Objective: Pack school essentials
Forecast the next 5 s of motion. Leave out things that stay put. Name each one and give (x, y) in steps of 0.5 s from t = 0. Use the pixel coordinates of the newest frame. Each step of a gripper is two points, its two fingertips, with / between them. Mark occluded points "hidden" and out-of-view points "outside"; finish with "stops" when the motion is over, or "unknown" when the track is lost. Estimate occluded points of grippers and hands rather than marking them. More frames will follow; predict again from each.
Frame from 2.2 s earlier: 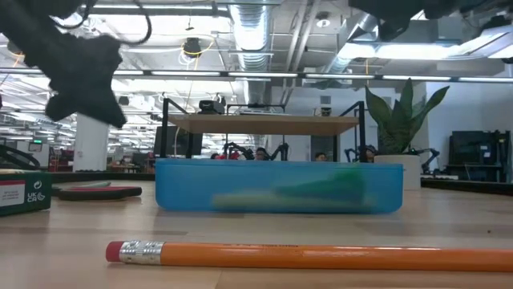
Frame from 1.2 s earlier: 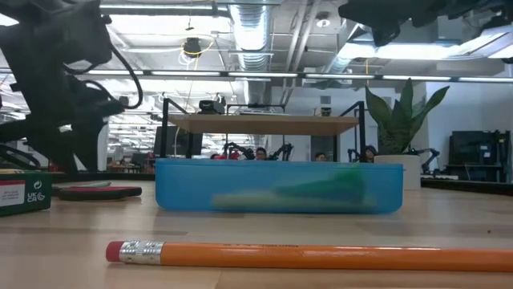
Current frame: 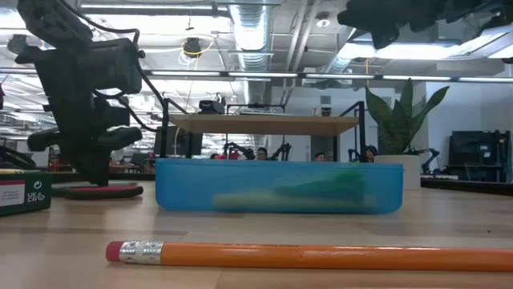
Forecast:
translucent blue pencil case: (279, 186) (279, 186) (279, 186) (278, 186) (273, 186) (266, 186) (261, 186) stops
light green pen: (91, 185) (99, 181) (115, 165) (151, 140) (219, 144) (274, 152) (279, 169) (281, 176) stops
robot's left gripper: (95, 191)/(95, 191) (112, 181)/(112, 181) (123, 172)/(123, 172) (174, 120)/(174, 120) (260, 111)/(260, 111) (267, 162)/(267, 162) (266, 147)/(268, 146) (234, 75)/(232, 68) (123, 147)/(119, 144) (115, 184)/(109, 184) (114, 207)/(108, 209)
robot's right gripper: (344, 6)/(337, 18) (343, 9)/(336, 20) (343, 10)/(336, 21) (344, 5)/(337, 16) outside outside outside outside outside/(366, 5) (368, 12)/(358, 25) (359, 21)/(351, 32)

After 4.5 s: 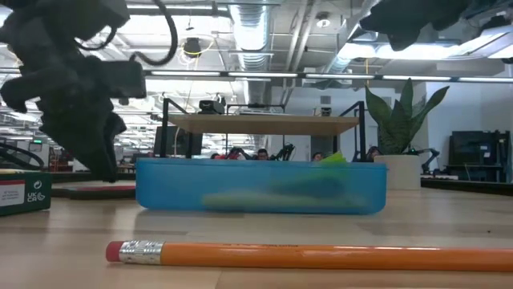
red and black scissors: (84, 192) (84, 191) (83, 189) (102, 167) (149, 114) (238, 114) (275, 133) hidden hidden hidden hidden
robot's left gripper: (115, 184)/(109, 184) (114, 207)/(108, 209) (118, 198)/(116, 199) (122, 180)/(120, 181) (188, 110)/(187, 108) (285, 105)/(286, 103) (313, 131)/(315, 128) (307, 127)/(313, 119) (293, 42)/(292, 28) (234, 50)/(232, 36) (230, 29)/(227, 13)
robot's right gripper: (368, 12)/(358, 25) (359, 21)/(351, 32) (359, 21)/(351, 32) (359, 21)/(351, 32) (359, 21)/(351, 32) (359, 23)/(351, 34) (361, 27)/(352, 37) (361, 27)/(353, 38) (362, 30)/(354, 40) (362, 29)/(353, 39) (359, 11)/(351, 25)

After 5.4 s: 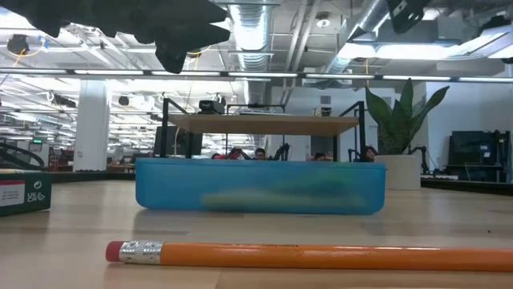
orange pencil with eraser: (314, 256) (314, 256) (314, 256) (314, 256) (321, 250) (337, 236) (352, 221) (356, 219) (356, 219) (356, 219) (350, 220)
robot's right gripper: outside outside (504, 23)/(425, 61) outside outside/(473, 266) (485, 261)/(471, 257) (430, 181)/(428, 181) outside/(469, 195) (509, 230)/(442, 216) (506, 267)/(451, 244) (502, 266)/(482, 258)

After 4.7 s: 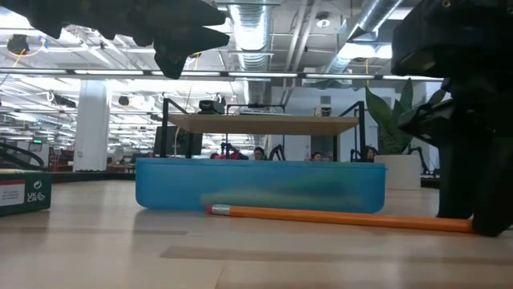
orange pencil with eraser: (356, 219) (346, 221) (338, 222) (329, 219) stops
robot's left gripper: (228, 38)/(225, 22) (228, 36)/(225, 20) (227, 24)/(221, 4) (220, 26)/(213, 6) (220, 29)/(213, 10) (220, 30)/(213, 11) (221, 31)/(215, 13) (216, 63)/(200, 41) (207, 171)/(189, 170) (190, 200)/(175, 207) (186, 194)/(171, 200)
robot's right gripper: (502, 266)/(463, 249) (496, 264)/(489, 261) (481, 246)/(477, 245) (460, 227)/(459, 227) (455, 225)/(455, 225) (445, 189)/(444, 189) (442, 165)/(430, 166) (440, 163)/(418, 165) (447, 163)/(423, 165) stops

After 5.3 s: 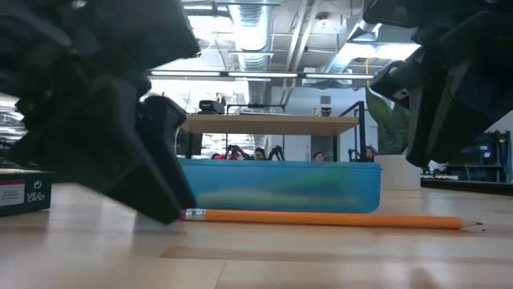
orange pencil with eraser: (327, 219) (329, 220) (329, 221) (329, 221) (329, 221) (329, 221) (318, 213) (306, 206) (306, 190) (302, 209) (303, 228)
robot's left gripper: (192, 212)/(176, 222) (199, 214)/(186, 224) (205, 210)/(195, 218) (206, 203)/(196, 211) (210, 192)/(200, 201) (212, 228)/(203, 244) (193, 248)/(190, 253) (188, 213)/(188, 213) (197, 186)/(197, 186) (225, 136)/(225, 136) (191, 147)/(189, 146)
robot's right gripper: (438, 161)/(416, 164) (434, 158)/(412, 161) (423, 157)/(403, 160) (423, 158)/(403, 160) (423, 158)/(403, 160) (422, 157)/(402, 160) (422, 158)/(402, 160) (420, 158)/(401, 161) (426, 137)/(406, 142) outside outside/(417, 11)

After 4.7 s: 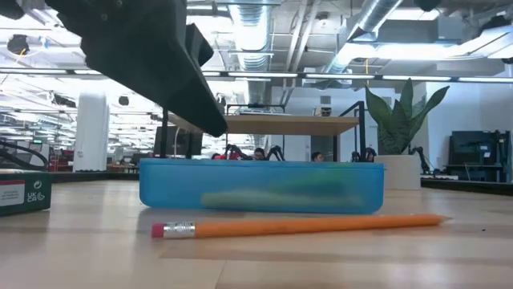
orange pencil with eraser: (300, 226) (306, 230) (310, 234) (330, 231) (356, 227) (356, 226) (354, 221) (352, 216) (344, 204) (334, 195) (332, 206)
robot's left gripper: (223, 132)/(223, 132) (184, 156)/(171, 152) (210, 227)/(185, 253) (182, 243)/(160, 267) (205, 235)/(190, 255) (228, 225)/(224, 239) (227, 229)/(226, 232) (228, 222)/(228, 222) (240, 177)/(240, 177) (239, 135)/(239, 135) (214, 161)/(214, 161)
robot's right gripper: outside (462, 18)/(433, 38) outside/(484, 147) outside/(443, 240) (502, 266)/(453, 248) (478, 259)/(456, 251) (453, 249)/(436, 243) (439, 233)/(430, 230) (424, 198)/(423, 198) (397, 70)/(393, 72) (450, 81)/(440, 84)

